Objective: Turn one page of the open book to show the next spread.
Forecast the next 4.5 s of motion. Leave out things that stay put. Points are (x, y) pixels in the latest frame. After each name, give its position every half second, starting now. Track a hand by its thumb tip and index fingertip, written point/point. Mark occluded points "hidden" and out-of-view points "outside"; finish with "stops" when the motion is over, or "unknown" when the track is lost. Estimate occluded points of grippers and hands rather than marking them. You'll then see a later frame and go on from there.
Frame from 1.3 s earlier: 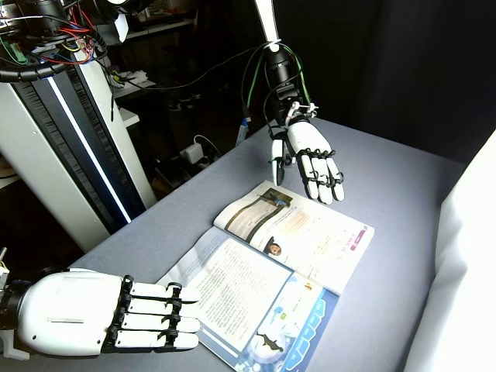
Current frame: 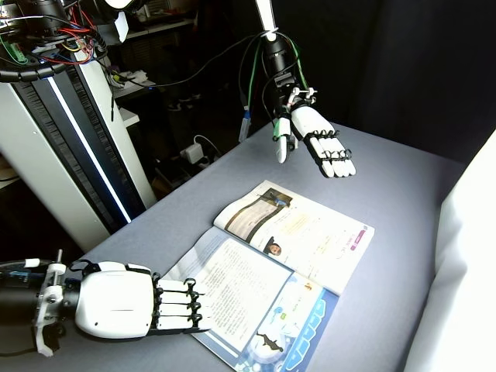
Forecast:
printed book page: (246, 303) (249, 299) (259, 282) (275, 257) (288, 239) (297, 232) (297, 232) (295, 233) stops
left robot hand: (147, 271)/(208, 289) (156, 270)/(216, 290) (178, 252)/(235, 266) (210, 224)/(261, 227) (226, 191)/(275, 182) (217, 148)/(271, 127) (197, 168)/(255, 156) (175, 203)/(236, 208) (153, 239)/(217, 259) (84, 246)/(174, 256)
right robot hand: (281, 162)/(330, 176) (281, 159)/(331, 172) (284, 159)/(330, 171) (288, 160)/(328, 172) (286, 161)/(326, 174) (278, 160)/(324, 176) (275, 163)/(322, 179) (273, 167)/(319, 183) (272, 171)/(316, 187) (269, 171)/(318, 179)

